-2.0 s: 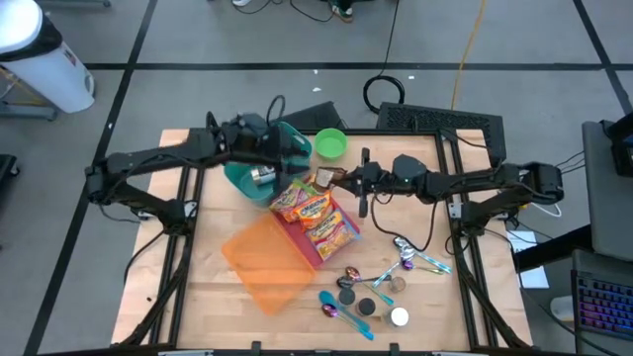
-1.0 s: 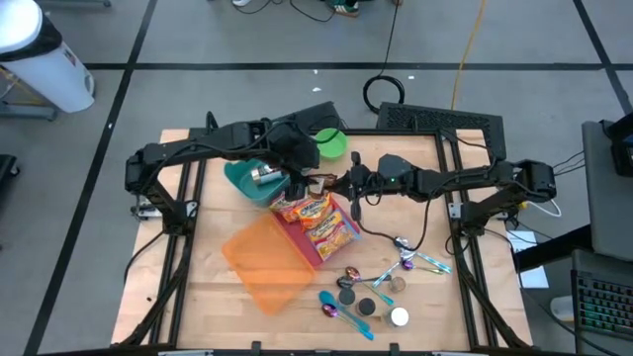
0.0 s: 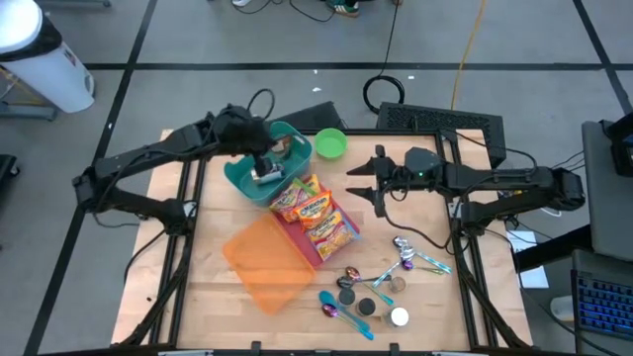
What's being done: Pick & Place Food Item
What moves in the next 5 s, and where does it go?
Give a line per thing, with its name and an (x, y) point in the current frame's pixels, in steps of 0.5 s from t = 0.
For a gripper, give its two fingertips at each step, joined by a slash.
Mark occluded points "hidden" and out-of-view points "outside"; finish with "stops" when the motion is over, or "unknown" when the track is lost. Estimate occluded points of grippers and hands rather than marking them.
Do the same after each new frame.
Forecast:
brown spice jar: (279, 147) (262, 143) (266, 148) (266, 153) stops
robot's left gripper: (276, 143)/(276, 143) (258, 138)/(258, 138) (262, 143)/(262, 144) (262, 146)/(262, 146) (258, 143)/(261, 148) (250, 129)/(261, 141) (249, 125)/(260, 136) (256, 133)/(266, 145) stops
robot's right gripper: (346, 189)/(347, 174) (346, 181)/(349, 167) (346, 181)/(349, 167) (346, 181)/(349, 167) (346, 181)/(349, 167) (347, 183)/(349, 169) (376, 253)/(362, 234) (396, 278)/(394, 257) (417, 314)/(414, 295) (407, 326)/(400, 307) (395, 330)/(387, 311)

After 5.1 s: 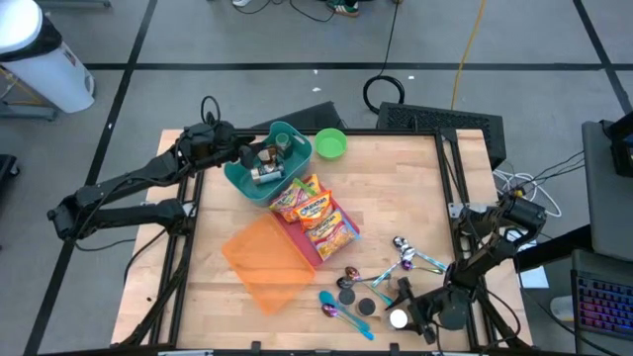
white-capped spice bottle: (396, 319) (401, 321) (389, 264) (355, 215) (337, 207) (332, 209) (332, 209) (332, 210) (332, 210) (330, 206) (316, 190)
robot's left gripper: (256, 137)/(266, 143) (256, 137)/(266, 142) (273, 147)/(278, 155) (310, 158)/(311, 174) (331, 189)/(328, 208) (336, 199)/(334, 218) (335, 202)/(333, 221) (333, 199)/(332, 219) (332, 188)/(332, 213) (335, 192)/(335, 214) (329, 193)/(329, 207)
robot's right gripper: (395, 330)/(387, 312) (398, 332)/(391, 317) (389, 267)/(388, 251) (348, 217)/(350, 206) (327, 219)/(329, 206) (329, 219)/(331, 207) (328, 222)/(330, 209) stops

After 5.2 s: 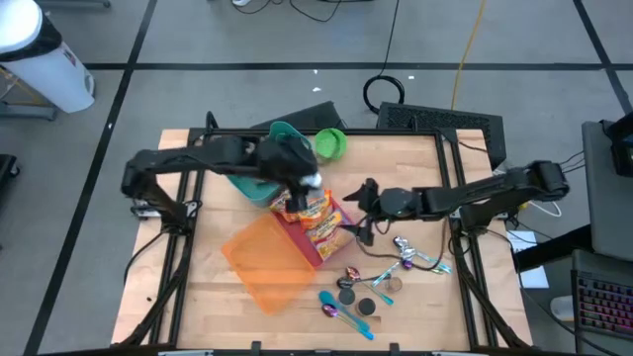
white-capped spice bottle: (311, 184) (300, 160) (293, 143) (300, 153) stops
small purple iridescent spoon: (420, 268) (420, 268) (420, 268) (420, 268) (420, 268) (420, 268) (420, 268) (420, 268) (415, 275) (411, 280) (411, 280)
robot's left gripper: (315, 169)/(317, 185) (285, 127)/(292, 138) (292, 136)/(299, 145) (299, 145)/(306, 154) (296, 143)/(309, 158) (296, 129)/(308, 144) (281, 145)/(290, 164) (272, 148)/(281, 165) stops
robot's right gripper: (339, 225)/(343, 200) (354, 222)/(356, 198) (354, 223)/(356, 197) (354, 223)/(356, 198) (354, 223)/(356, 198) (354, 223)/(357, 198) (357, 230)/(358, 209) (405, 266)/(411, 248) (418, 291)/(420, 270) (404, 295)/(401, 271) (395, 297)/(390, 273)

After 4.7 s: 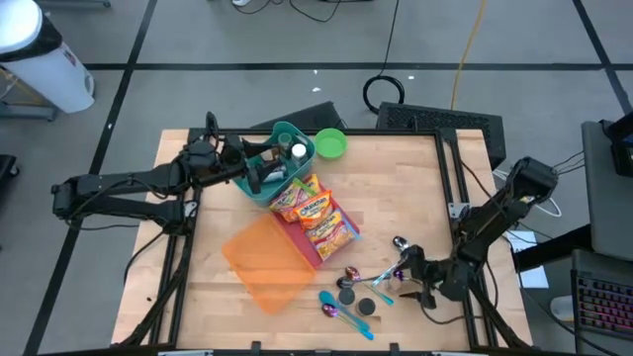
small clear jar: (393, 285) (391, 284) (378, 285) (376, 285) (376, 285) (377, 283) (379, 279) (381, 275) (363, 240) (363, 225) (376, 224)
blue patterned-handle spoon: (394, 268) (392, 267) (391, 267) (391, 266) (391, 266) (391, 265) (393, 264) (395, 262) (379, 233) (381, 220) (395, 219)
robot's left gripper: (272, 145)/(281, 160) (272, 144)/(281, 160) (272, 144)/(281, 160) (272, 144)/(281, 160) (272, 144)/(281, 160) (272, 144)/(281, 160) (272, 145)/(281, 160) (273, 147)/(281, 162) (302, 165)/(307, 183) (327, 190)/(328, 211) (324, 191)/(326, 212)
robot's right gripper: (400, 297)/(396, 272) (393, 293)/(389, 273) (391, 287)/(390, 282) (386, 286)/(384, 272) (383, 291)/(379, 269) (377, 296)/(372, 277) (377, 295)/(373, 280) (378, 283)/(374, 266) (357, 245)/(357, 230) (363, 225)/(367, 212) (376, 226)/(380, 214)

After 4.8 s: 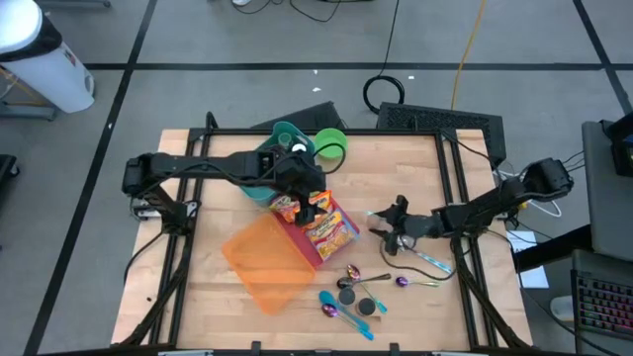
small clear jar: (374, 222) (380, 226) (383, 229) (383, 233) (382, 237) (383, 238) (384, 240) (384, 240) (372, 231) (359, 223) (351, 219)
blue patterned-handle spoon: (393, 218) (398, 221) (401, 224) (400, 227) (400, 229) (400, 229) (401, 229) (401, 229) hidden hidden (401, 229)
robot's left gripper: (324, 191)/(326, 212) (324, 191)/(326, 212) (324, 191)/(326, 212) (324, 191)/(326, 212) (324, 191)/(326, 212) (324, 191)/(326, 212) (324, 189)/(327, 210) (324, 189)/(327, 209) (324, 189)/(327, 209) (344, 191)/(344, 214) (354, 204)/(353, 227)
robot's right gripper: (369, 228)/(373, 216) (380, 228)/(384, 216) (383, 235)/(386, 222) (378, 239)/(381, 219) (377, 247)/(378, 228) (379, 249)/(379, 230) (383, 252)/(384, 235) (380, 249)/(380, 238) (372, 247)/(372, 236) (352, 228)/(354, 216) (343, 225)/(344, 212)

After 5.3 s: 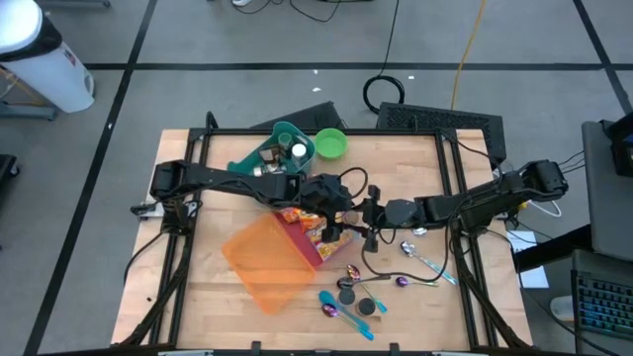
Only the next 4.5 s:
robot's left gripper: (354, 204)/(354, 226) (353, 210)/(353, 221) (355, 205)/(355, 226) (351, 199)/(353, 223) (340, 187)/(344, 206) (348, 212)/(348, 231) (351, 207)/(352, 226) (352, 212)/(352, 226) (354, 215)/(353, 227) (348, 211)/(348, 223)

